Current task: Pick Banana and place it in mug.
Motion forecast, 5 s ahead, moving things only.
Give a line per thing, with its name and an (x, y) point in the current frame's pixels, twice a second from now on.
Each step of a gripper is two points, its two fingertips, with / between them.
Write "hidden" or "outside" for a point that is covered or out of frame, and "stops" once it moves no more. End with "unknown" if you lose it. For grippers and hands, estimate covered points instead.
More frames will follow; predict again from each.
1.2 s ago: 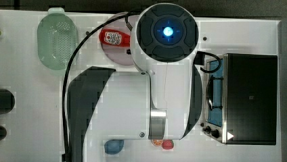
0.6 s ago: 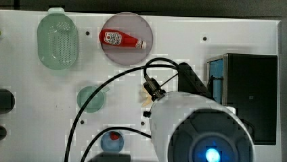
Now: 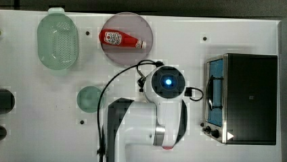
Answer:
peeled yellow toy banana: hidden hidden hidden hidden hidden hidden hidden (99, 101) (91, 99) stops
gripper: (159, 105)/(143, 88) (157, 108)/(140, 97) (155, 101)/(139, 92) (151, 102)/(142, 98) (152, 97)/(144, 93) (159, 88)/(149, 82) (140, 92)/(129, 88) (94, 107)/(83, 107) (81, 107)/(72, 105) (88, 111)/(78, 107) (90, 110)/(72, 101)

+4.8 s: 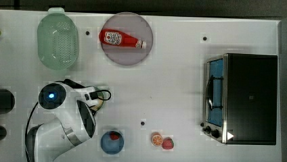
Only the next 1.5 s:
gripper: (89, 112)/(74, 105) (97, 105)/(78, 95) (120, 89)/(99, 69) (171, 110)/(155, 82)

